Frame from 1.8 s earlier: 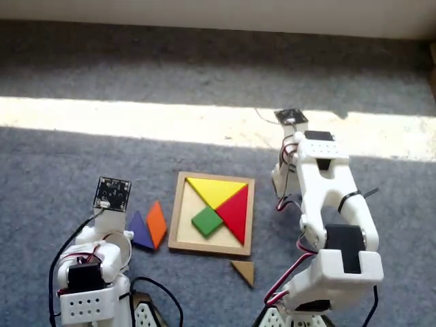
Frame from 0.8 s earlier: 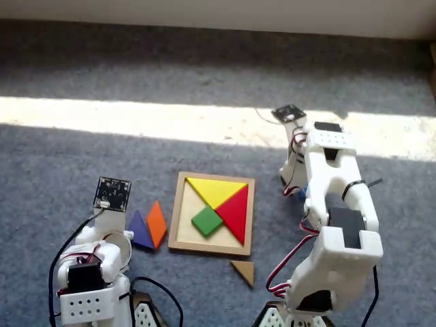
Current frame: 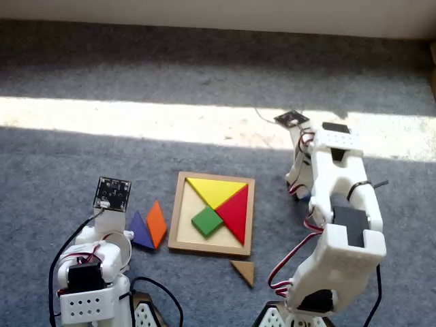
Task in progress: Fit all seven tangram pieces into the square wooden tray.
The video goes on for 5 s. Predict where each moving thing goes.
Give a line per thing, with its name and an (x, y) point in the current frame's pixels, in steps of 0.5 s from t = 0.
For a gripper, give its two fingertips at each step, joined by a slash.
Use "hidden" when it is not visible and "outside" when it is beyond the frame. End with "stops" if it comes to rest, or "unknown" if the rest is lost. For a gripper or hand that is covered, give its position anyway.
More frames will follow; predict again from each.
blue triangle: (310, 196) (310, 196) (312, 202) (291, 206) (264, 209) (237, 223) (225, 234) (224, 238) stops
right gripper: (296, 198)/(319, 184) (297, 199)/(318, 185) (299, 206)/(316, 193) (277, 208)/(295, 199) (248, 210)/(268, 204) (220, 220)/(241, 216) (210, 228)/(230, 228) (210, 231)/(230, 234) (212, 232)/(230, 238) (213, 233)/(230, 241) (214, 234)/(232, 243)

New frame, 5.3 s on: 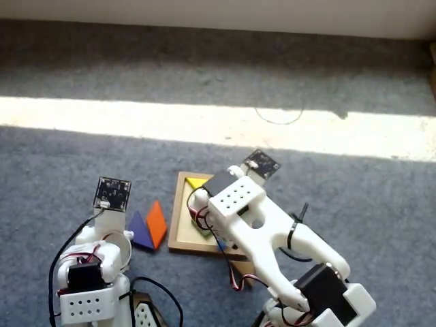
blue triangle: (222, 242) (219, 238) (220, 238) (220, 238) (219, 238) (229, 242) (241, 246) stops
square wooden tray: (212, 213) (212, 213) (212, 213) (212, 213) (212, 213) (216, 218) (222, 223) stops
yellow triangle: (216, 191) (216, 191) hidden hidden (216, 191) (217, 195) (219, 200) stops
red triangle: hidden hidden (235, 213) hidden hidden hidden (244, 217) stops
green square: (207, 221) (207, 221) (207, 221) (207, 221) (207, 221) (215, 228) (224, 236) stops
left gripper: (114, 247)/(109, 247) (114, 247)/(109, 247) (114, 247)/(109, 247) (114, 247)/(109, 247) (114, 247)/(109, 247) (114, 247)/(109, 247) (114, 247)/(109, 247) (114, 247)/(109, 247) (115, 246)/(110, 245) (119, 241)/(114, 239) (123, 236)/(119, 233)
right gripper: (216, 236)/(235, 247) (215, 234)/(239, 251) (204, 217)/(234, 223) (199, 216)/(229, 216) (199, 225)/(224, 224) (210, 227)/(233, 224) (224, 226)/(246, 222) (265, 235)/(279, 233) (304, 246)/(310, 246) (310, 251)/(316, 252) (315, 256)/(322, 259)

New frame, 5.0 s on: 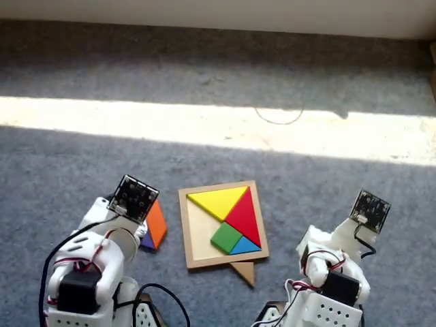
blue triangle: (244, 247) (244, 247) (244, 247) (243, 243) (243, 236) (243, 236) (239, 233) (234, 228) (234, 226) hidden hidden
square wooden tray: (223, 224) (223, 224) (223, 224) (223, 220) (221, 214) (221, 214) (220, 210) (218, 204) stops
yellow triangle: (219, 201) (219, 201) (219, 201) (219, 197) (217, 191) (217, 191) (218, 188) (219, 182) stops
red triangle: (244, 217) (244, 217) (244, 217) (243, 213) (242, 207) (242, 207) (241, 205) (239, 201) stops
green square: (226, 238) (226, 238) (226, 238) (226, 233) (225, 227) (225, 227) (223, 223) (219, 218) hidden hidden (219, 214)
left gripper: (123, 236)/(119, 233) (165, 248)/(159, 243) (199, 265)/(194, 259) (207, 263)/(202, 258) (208, 251)/(204, 246) (211, 247)/(206, 242) (204, 256)/(199, 252) (206, 246)/(202, 241) (225, 252)/(220, 245) (235, 266)/(229, 255) (245, 281)/(238, 266)

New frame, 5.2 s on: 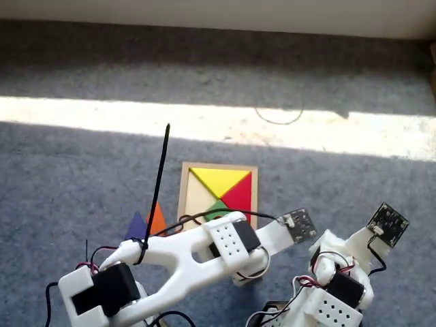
brown triangle: hidden hidden hidden hidden hidden (226, 255) (219, 260) (217, 262) (217, 262) (217, 262) (212, 260)
left gripper: (249, 287)/(242, 270) (237, 281)/(229, 262) (249, 277)/(237, 258) (246, 271)/(231, 254) (243, 264)/(226, 251) (239, 262)/(219, 249) (237, 263)/(217, 249) (236, 259)/(214, 249) (234, 263)/(207, 258) (238, 272)/(206, 265) (232, 276)/(200, 263)

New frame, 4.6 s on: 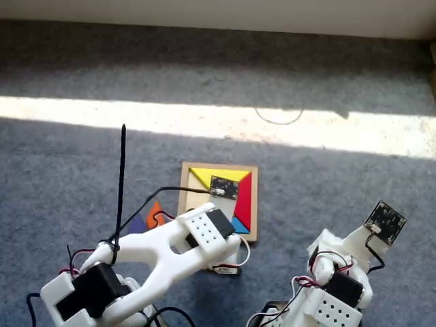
brown triangle: (217, 262) (211, 260) (204, 260) stops
left gripper: (238, 274)/(206, 266) (230, 276)/(199, 262) (199, 283)/(169, 255) (203, 271)/(170, 248) (214, 256)/(177, 243) (218, 251)/(176, 245) (218, 251)/(176, 247) (214, 247)/(190, 245) (209, 244)/(192, 242) (206, 254)/(189, 251) (207, 271)/(187, 266)

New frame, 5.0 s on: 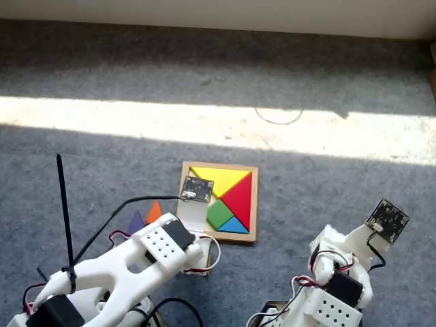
brown triangle: (202, 259) (203, 258) (203, 257) (203, 257) (203, 257) (203, 257) (200, 256) (189, 268) (176, 289) stops
left gripper: (207, 271)/(187, 266) (209, 266)/(190, 261) (211, 261)/(192, 256) (215, 258)/(192, 253) (220, 256)/(190, 251) (222, 256)/(190, 250) (217, 258)/(195, 252) (212, 255)/(200, 251) (208, 250)/(200, 248) (193, 250)/(186, 247) (174, 264)/(170, 259)

